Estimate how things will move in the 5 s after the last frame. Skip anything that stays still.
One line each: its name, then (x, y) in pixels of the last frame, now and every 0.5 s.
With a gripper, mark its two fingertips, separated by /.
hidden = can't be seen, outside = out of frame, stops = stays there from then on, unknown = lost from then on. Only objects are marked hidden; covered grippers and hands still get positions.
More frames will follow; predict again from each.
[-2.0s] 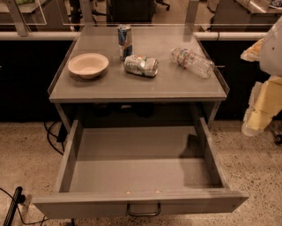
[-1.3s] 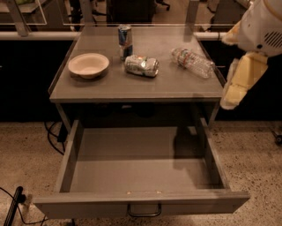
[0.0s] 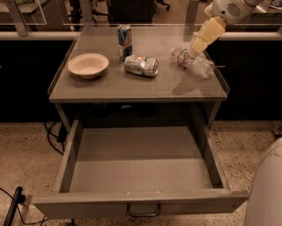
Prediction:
clear plastic water bottle: (193, 62) (193, 62) (193, 62) (193, 62) (193, 62) (193, 62) (193, 62) (191, 60) (190, 59) (187, 55) (190, 47)
robot gripper: (192, 55)/(205, 11) (196, 59)/(213, 19) (203, 64)/(226, 28) (205, 70)/(229, 36) (205, 79)/(219, 45) (199, 81)/(212, 50) (197, 82)/(208, 54) (196, 75)/(204, 58) (197, 72)/(203, 59) (195, 68)/(201, 54) (201, 61)/(206, 45)

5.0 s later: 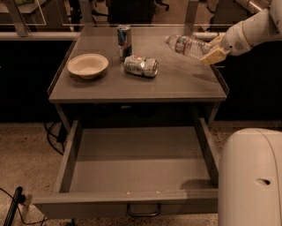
clear plastic water bottle: (190, 47) (205, 39) (226, 37) (233, 38) (241, 40) (236, 45) (234, 55) (221, 85) (204, 102) (188, 118) (175, 126)
robot gripper: (201, 61)/(206, 45) (217, 55)/(225, 35) (238, 53)/(248, 31) (245, 56)/(256, 33) (253, 60)/(264, 35) (247, 66)/(259, 40) (247, 79)/(257, 51) (233, 109)/(239, 82) (216, 123)/(221, 99) (198, 137)/(203, 115) (186, 143)/(191, 123)

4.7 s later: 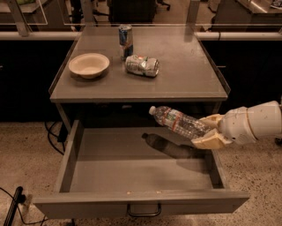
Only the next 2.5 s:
clear plastic water bottle: (182, 124) (171, 127) (161, 130) (154, 136) (152, 139) (152, 140)
robot gripper: (193, 142)/(197, 121) (182, 144)/(187, 124) (171, 146)/(177, 127) (163, 149)/(170, 132) (160, 151)/(168, 135) (160, 152)/(168, 135)

